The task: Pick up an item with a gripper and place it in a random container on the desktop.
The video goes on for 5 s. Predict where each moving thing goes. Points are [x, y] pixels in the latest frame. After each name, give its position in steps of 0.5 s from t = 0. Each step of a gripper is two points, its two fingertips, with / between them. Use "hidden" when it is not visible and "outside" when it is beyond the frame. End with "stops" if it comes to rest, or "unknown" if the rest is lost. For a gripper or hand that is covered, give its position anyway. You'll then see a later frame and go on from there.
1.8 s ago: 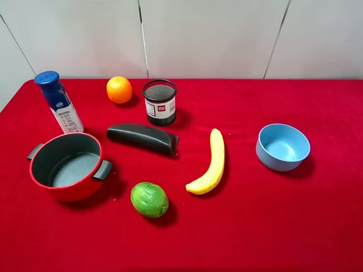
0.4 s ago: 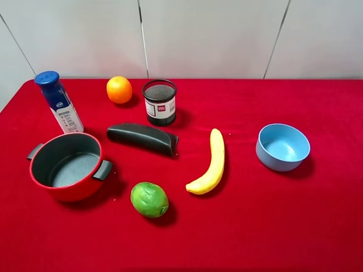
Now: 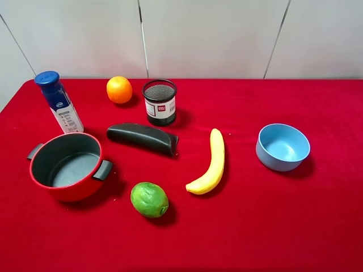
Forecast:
black robot gripper: outside outside outside outside outside outside outside [0, 0]/[33, 9] [24, 7]/[71, 17] [61, 30]/[101, 42] [86, 50]/[119, 63]

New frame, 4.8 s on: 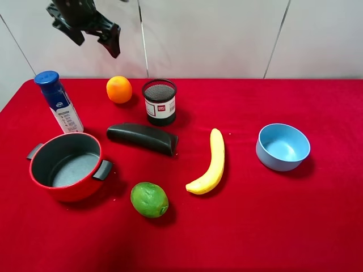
orange fruit: [119, 90] [119, 90] [119, 90] [119, 90] [119, 90] [121, 91] [123, 92] [123, 89] [124, 77] [133, 60] [155, 43]
black robot gripper: [81, 42]/[116, 55] [91, 58]/[124, 71] [102, 74]/[131, 88] [106, 84]/[134, 97] [108, 92]/[135, 104] [110, 95]/[134, 105] [113, 96]/[132, 105] [113, 92]/[132, 102] [114, 80]/[134, 90] [121, 63]/[142, 73] [142, 46]/[164, 58]

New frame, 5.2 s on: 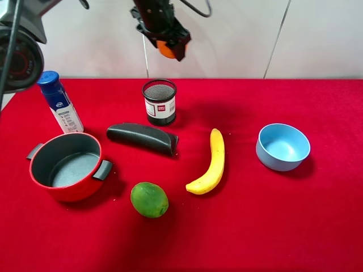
orange fruit: [171, 44] [213, 56] [264, 74] [298, 85] [297, 106] [296, 119] [295, 127] [295, 127] [295, 127] [295, 127] [293, 130]
black robot gripper: [158, 46]/[180, 59] [198, 59]/[221, 75] [245, 78]/[269, 99] [277, 89]/[302, 112] [280, 111]/[299, 133] [280, 123]/[297, 145] [280, 129]/[295, 151] stops

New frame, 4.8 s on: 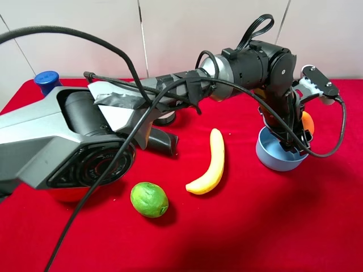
orange fruit: [295, 127] [290, 135] [285, 143] stops
black robot gripper: [280, 130]/[295, 151] [276, 126]/[297, 154] [272, 122]/[298, 158] [268, 115]/[297, 151] [261, 104]/[296, 141] [257, 64]/[297, 103] [250, 64]/[290, 108] [211, 87]/[246, 138] [157, 108]/[188, 164] [90, 117]/[119, 176] [48, 116]/[69, 182]

